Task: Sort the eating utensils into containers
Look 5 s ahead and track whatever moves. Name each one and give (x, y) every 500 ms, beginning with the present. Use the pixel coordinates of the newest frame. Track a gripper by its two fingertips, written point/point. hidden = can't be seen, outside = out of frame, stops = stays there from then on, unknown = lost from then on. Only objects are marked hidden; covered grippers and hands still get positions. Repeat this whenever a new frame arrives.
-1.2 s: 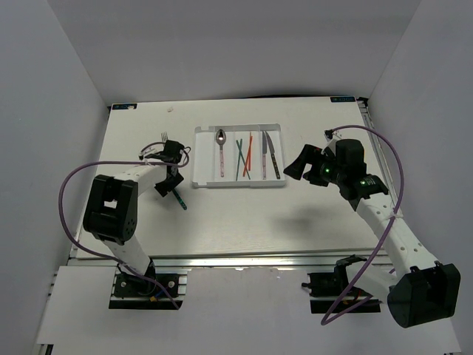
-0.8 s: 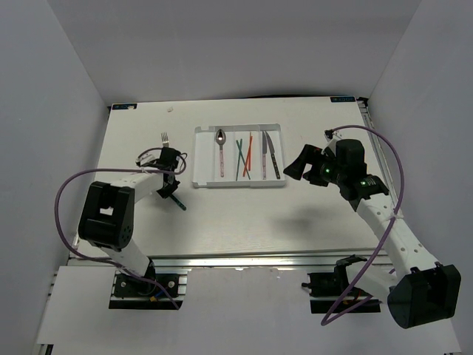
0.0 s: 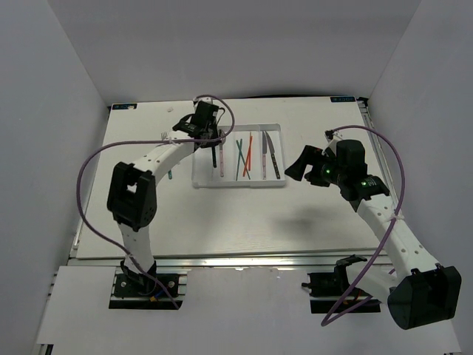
green-handled spoon: (213, 141) (219, 149) (221, 150) stops
green-handled fork: (167, 155) (167, 155) (167, 155) (167, 155) (167, 155) (167, 155) (169, 154) (184, 149) (202, 147) (204, 155) (205, 158)
robot's left gripper: (211, 142)/(213, 141) (219, 151)/(221, 151) (220, 156)/(222, 155) (215, 155)/(229, 153) (177, 128)/(200, 122) (159, 165)/(175, 161) (167, 164)/(168, 164) (190, 155)/(191, 154) (202, 157)/(203, 157) (197, 162)/(208, 161) (181, 150)/(204, 147)
robot's right gripper: (286, 171)/(304, 175) (286, 172)/(304, 176) (286, 173)/(304, 177) (286, 173)/(304, 177) (287, 173)/(306, 176) (287, 173)/(306, 176) (288, 174)/(306, 176) (287, 174)/(305, 177) (286, 173)/(304, 176) (286, 173)/(304, 176) (298, 165)/(318, 172)

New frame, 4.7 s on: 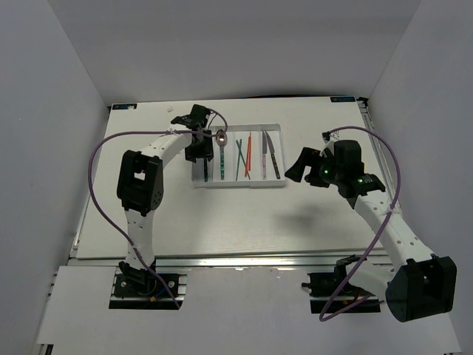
black-handled fork: (330, 152) (330, 152) (330, 152) (318, 151) (282, 151) (245, 162) (213, 154) (208, 150) (208, 154) stops
robot's left gripper: (196, 161)/(209, 160) (166, 155)/(191, 151) (152, 181)/(177, 177) (160, 177)/(185, 173) (192, 156)/(213, 151) (215, 150)/(226, 145) (160, 160)/(182, 148) (129, 182)/(154, 170) (130, 182)/(155, 171) (130, 182)/(155, 171) (115, 178)/(140, 164)
robot's right gripper: (286, 173)/(304, 177) (309, 158)/(330, 166) (319, 150)/(334, 156) (329, 159)/(329, 159) (277, 153)/(278, 153) (239, 173)/(240, 173) (210, 151)/(211, 151) (208, 151)/(209, 152) (207, 155)/(208, 155) (195, 149)/(214, 151) (255, 133)/(281, 133)

